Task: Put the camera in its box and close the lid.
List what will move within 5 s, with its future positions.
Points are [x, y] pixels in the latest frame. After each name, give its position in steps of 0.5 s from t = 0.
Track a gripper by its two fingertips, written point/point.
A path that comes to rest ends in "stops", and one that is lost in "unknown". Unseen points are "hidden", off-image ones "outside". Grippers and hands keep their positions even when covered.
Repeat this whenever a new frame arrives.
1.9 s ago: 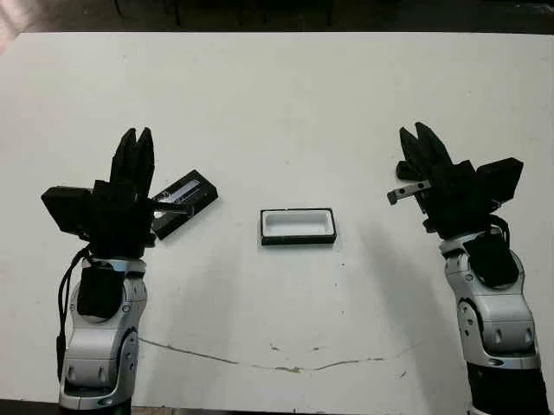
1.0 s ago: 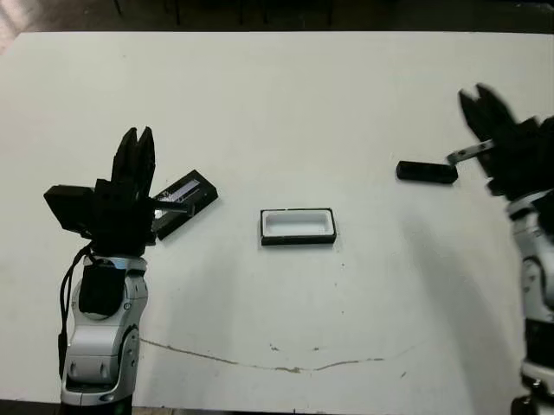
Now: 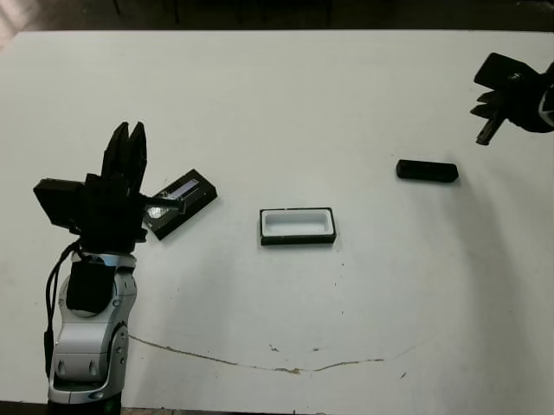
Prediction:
small black camera: [427, 171] [427, 171] [427, 171] [427, 171] [427, 172] [427, 177] [426, 182] [420, 185] [414, 189] [409, 191] [409, 191]
left gripper: [126, 122]/[140, 122] [128, 126]/[142, 126] [132, 132]/[146, 133] [132, 133]/[146, 134] [133, 133]/[146, 134] [133, 134]/[147, 134] [135, 134]/[148, 134] [137, 135]/[151, 135] stops
right gripper: [470, 112]/[477, 99] [458, 135]/[465, 124] [452, 156]/[458, 147] [446, 157]/[452, 149] [438, 162]/[442, 155] [436, 170]/[440, 162] [437, 176]/[441, 168] [448, 173]/[454, 163] [458, 170]/[467, 158] [461, 171]/[476, 157] [433, 188]/[466, 167]

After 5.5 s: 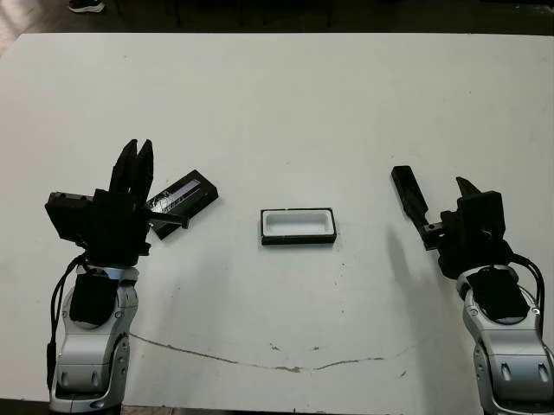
small black camera: [409, 191] [409, 191] [409, 191] [409, 191] [409, 191] [409, 190] [409, 189] [405, 142] [337, 155] [312, 191] [310, 204]
right gripper: [405, 205]/[456, 177] [395, 185]/[470, 168] [386, 181]/[467, 168] [381, 191]/[456, 177] [380, 201]/[448, 186] [387, 200]/[438, 189] [394, 199]/[427, 191] [393, 160]/[418, 147] [342, 176]/[346, 151] [325, 207]/[323, 179] [323, 219]/[321, 192]

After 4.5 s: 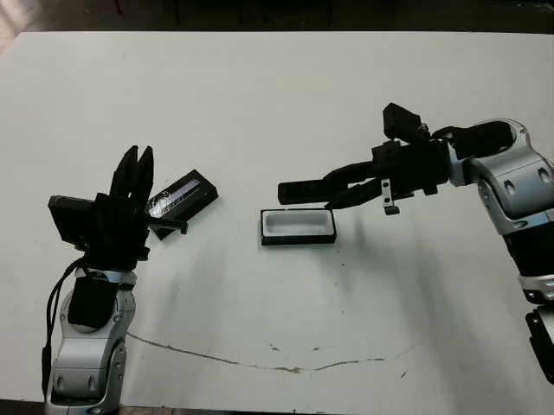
small black camera: [312, 191] [310, 204] [309, 217] [306, 220] [299, 222] stops
right gripper: [325, 207]/[323, 179] [323, 219]/[321, 192] [321, 231]/[318, 204] [318, 233]/[314, 207] [311, 234]/[308, 209] [308, 234]/[306, 209] [308, 230]/[305, 175] [307, 160]/[351, 89] [321, 182]/[349, 148] [313, 202]/[320, 188] [312, 213]/[317, 200]

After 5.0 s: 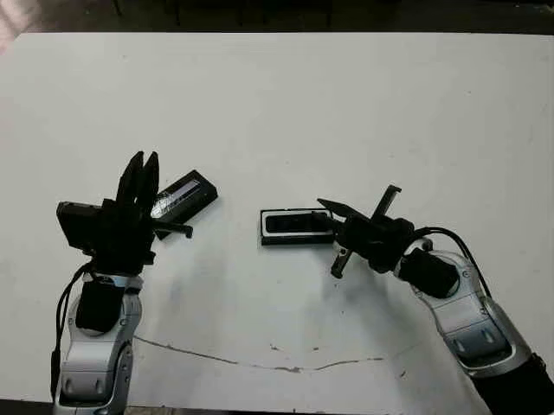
black box lid: [177, 204] [177, 204] [177, 204] [177, 204] [177, 204] [177, 204] [177, 204] [177, 204] [183, 188] [191, 169] [199, 149]
left gripper: [142, 151]/[156, 151] [141, 152]/[155, 152] [127, 146]/[141, 146] [122, 134]/[140, 139] [142, 147]/[169, 176] [155, 170]/[194, 216] [151, 179]/[195, 224] [150, 185]/[194, 228] [157, 177]/[199, 215] [167, 165]/[204, 199] [176, 154]/[210, 183]
right gripper: [312, 213]/[317, 200] [314, 224]/[319, 215] [373, 173]/[383, 164] [413, 137]/[426, 130] [416, 132]/[430, 125] [410, 136]/[423, 128] [406, 139]/[419, 131] [404, 142]/[417, 134] [404, 144]/[416, 136] stops

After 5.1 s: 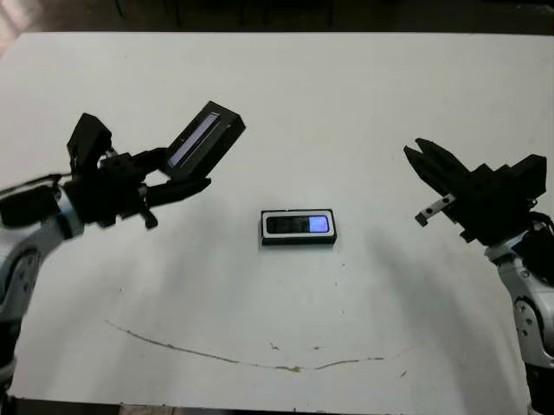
black box lid: [201, 145] [235, 161] [266, 177] [279, 195] [275, 205] [280, 209] [281, 217] [284, 218] [295, 220] [303, 222] [307, 227]
left gripper: [178, 151]/[211, 180] [214, 159]/[237, 195] [246, 168]/[259, 211] [259, 184]/[268, 227] [257, 192]/[265, 235] [261, 196]/[266, 239] [262, 206]/[263, 249] [264, 208]/[264, 250] [274, 209]/[274, 251] [283, 209]/[282, 252] [287, 210]/[286, 253]
right gripper: [404, 147]/[416, 139] [407, 146]/[419, 138] [410, 145]/[422, 137] [410, 146]/[422, 138] [410, 147]/[422, 138] [406, 149]/[418, 141] [405, 150]/[417, 142] [405, 152]/[417, 144] [405, 155]/[417, 146] [405, 157]/[416, 148] [404, 161]/[416, 152]

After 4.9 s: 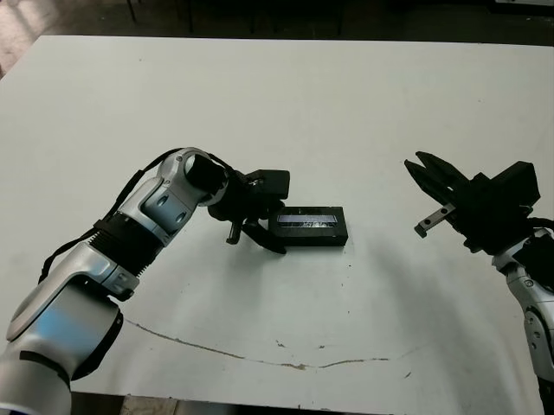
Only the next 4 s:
left gripper: [287, 209]/[287, 252] [285, 212]/[284, 253] [249, 191]/[242, 249] [214, 148]/[227, 201] [214, 122]/[256, 148] [264, 168]/[288, 183] [305, 208]/[315, 214] [294, 205]/[304, 211] [229, 145]/[241, 146]
right gripper: [404, 161]/[416, 152] [403, 160]/[415, 152] [399, 162]/[410, 154] [395, 161]/[406, 153] [393, 158]/[405, 149] [391, 158]/[403, 149] [390, 157]/[402, 149] [393, 153]/[405, 145] [405, 140]/[418, 133]

